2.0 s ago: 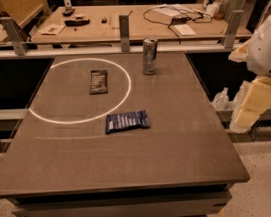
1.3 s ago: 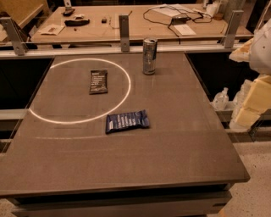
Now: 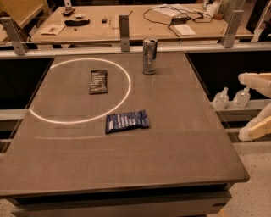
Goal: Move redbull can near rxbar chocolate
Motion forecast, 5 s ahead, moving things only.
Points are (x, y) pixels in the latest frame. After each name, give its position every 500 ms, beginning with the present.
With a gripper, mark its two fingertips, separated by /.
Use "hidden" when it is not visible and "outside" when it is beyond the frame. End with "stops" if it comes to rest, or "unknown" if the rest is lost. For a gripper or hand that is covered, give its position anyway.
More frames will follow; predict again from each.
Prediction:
robot gripper: (241, 136)/(241, 78) (229, 131)/(235, 74) (217, 126)/(229, 72) (204, 120)/(221, 70) (190, 109)/(215, 67) (183, 94)/(208, 57) (177, 82)/(201, 50) (169, 80)/(193, 50) (164, 79)/(188, 50) (157, 76)/(183, 49) (147, 70)/(174, 45)

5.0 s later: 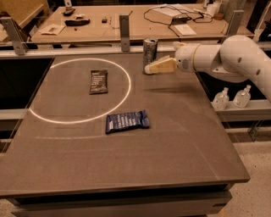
silver and blue Red Bull can: (149, 56) (149, 56) (149, 56) (149, 56) (149, 56) (149, 56) (147, 54) (141, 53) (133, 55) (126, 57) (120, 59)
robot gripper: (147, 70)/(174, 45) (141, 66)/(170, 45) (138, 65)/(167, 46) (136, 63)/(163, 46) (133, 61)/(158, 45) (136, 55)/(148, 46) (136, 53)/(146, 44) (130, 52)/(139, 43) (122, 54)/(131, 44) (114, 56)/(123, 46) (109, 59)/(116, 48)

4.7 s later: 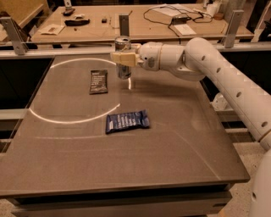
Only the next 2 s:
silver and blue Red Bull can: (123, 58) (119, 60) (114, 63) (112, 64) (110, 65)
robot gripper: (112, 57)/(120, 46) (107, 60)/(115, 49) (102, 63)/(109, 51) (100, 64)/(108, 52) (98, 64)/(105, 53)

